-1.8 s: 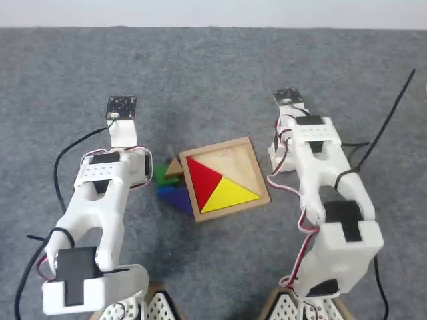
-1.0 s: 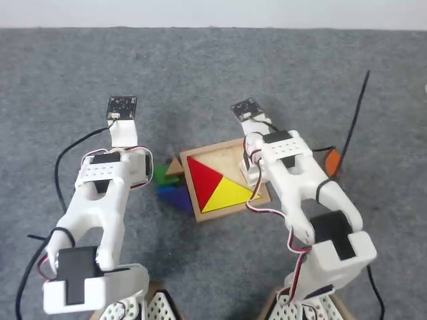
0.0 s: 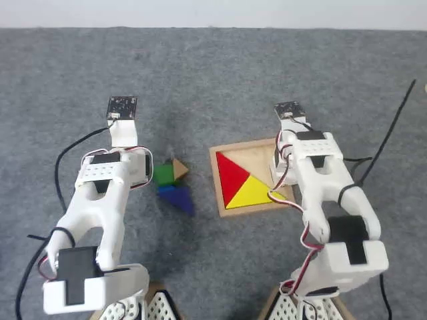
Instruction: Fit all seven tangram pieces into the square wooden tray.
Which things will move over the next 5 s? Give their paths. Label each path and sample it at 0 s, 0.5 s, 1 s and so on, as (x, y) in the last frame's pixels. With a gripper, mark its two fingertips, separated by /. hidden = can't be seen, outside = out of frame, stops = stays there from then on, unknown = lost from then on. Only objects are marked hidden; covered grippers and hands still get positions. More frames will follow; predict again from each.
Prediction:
orange parallelogram: hidden hidden hidden (334, 167) (338, 169) (352, 173) (360, 173) (360, 171) (361, 169) (349, 169) (298, 159)
right gripper: (284, 180)/(291, 178) (312, 173)/(320, 173) (328, 179)/(336, 179) (322, 167)/(341, 166) (329, 167)/(353, 166) (344, 170)/(367, 171) (349, 169)/(372, 169) (350, 171)/(371, 169) (351, 172)/(369, 168) (341, 172)/(358, 166) (293, 165)/(306, 154)

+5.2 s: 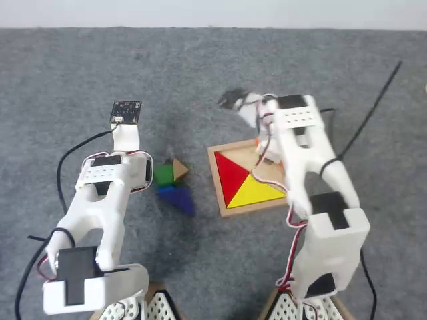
orange parallelogram: (269, 153) (249, 156) (245, 153) (243, 151) (242, 151) (237, 152) stops
right gripper: (265, 160)/(275, 147) (250, 164)/(252, 148) (245, 161)/(248, 145) (251, 153)/(256, 138) (262, 154)/(268, 144) (253, 155)/(259, 146) (252, 150)/(258, 142) (278, 161)/(286, 156) (298, 181)/(306, 177) (286, 169)/(294, 165) (280, 167)/(288, 164)

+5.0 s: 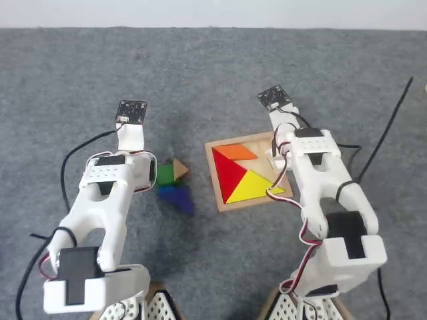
square wooden tray: (248, 171) (248, 171) (246, 178) (246, 182) stops
large red triangle: (228, 174) (228, 174) (225, 179) (225, 183) stops
large yellow triangle: (252, 188) (252, 188) (249, 195) (249, 199) stops
orange parallelogram: (236, 152) (236, 152) (237, 158) (237, 162) stops
left gripper: (131, 175)/(139, 175) (131, 175)/(139, 175) (131, 175)/(139, 175) (131, 175)/(139, 175) (131, 175)/(139, 175) (131, 175)/(139, 175) (131, 175)/(139, 175) (130, 171)/(138, 172) (138, 159)/(147, 161) (155, 154)/(168, 158) (162, 163)/(180, 169)
right gripper: (280, 167)/(288, 164) (276, 174)/(284, 171) (277, 183)/(284, 181) (278, 186)/(285, 183) (275, 179)/(283, 176) (265, 167)/(272, 165) (255, 164)/(263, 161) (270, 165)/(277, 163) (308, 185)/(316, 184) (330, 203)/(338, 203) (332, 202)/(340, 202)

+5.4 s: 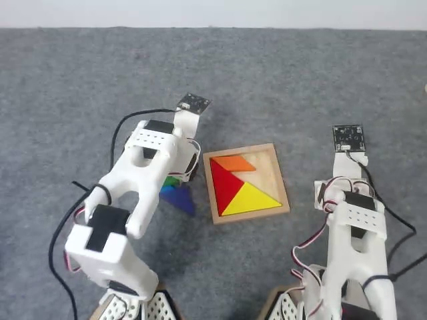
small tan triangle: hidden hidden (181, 169) (181, 169) (181, 171) (177, 176) (169, 178) hidden hidden (171, 161) (172, 161)
green square: (165, 176) (160, 178) (160, 178) (159, 178) (159, 178) (148, 179) (143, 178) stops
left gripper: (167, 169)/(190, 179) (167, 169)/(189, 177) (168, 164)/(192, 171) (169, 164)/(193, 170) (171, 164)/(192, 171) (170, 166)/(192, 174) (160, 175)/(181, 185) (158, 173)/(175, 183) (158, 163)/(176, 172) (161, 157)/(182, 164) (163, 156)/(185, 163)

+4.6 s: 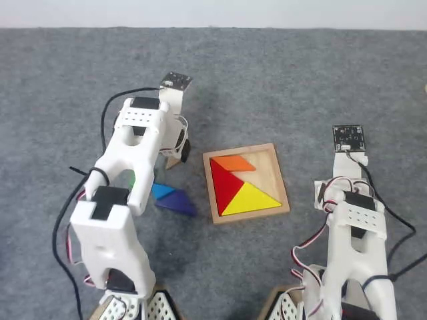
left gripper: (162, 155)/(183, 162) (163, 156)/(185, 163) (163, 156)/(184, 163) (163, 157)/(182, 165) (165, 158)/(184, 166) (186, 161)/(200, 171) (212, 164)/(220, 177) (237, 167)/(239, 183) (241, 166)/(244, 183) (241, 164)/(245, 180) (234, 163)/(241, 178)

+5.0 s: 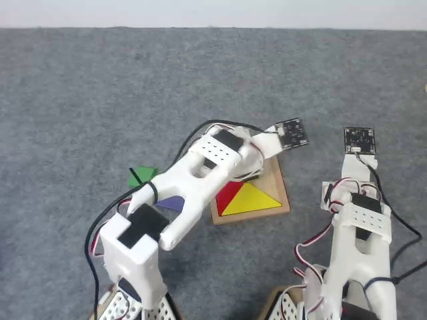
green square: (143, 178) (143, 178) hidden hidden hidden (144, 182) (141, 183) (135, 180) (132, 178) (130, 175) (133, 175)
left gripper: (234, 163)/(241, 178) (227, 160)/(234, 175) (185, 142)/(199, 155) (161, 152)/(180, 165) (137, 163)/(160, 176) (127, 172)/(153, 184) (129, 175)/(155, 187) (125, 169)/(142, 178) (122, 173)/(143, 185) (119, 171)/(142, 184) (122, 169)/(144, 182)

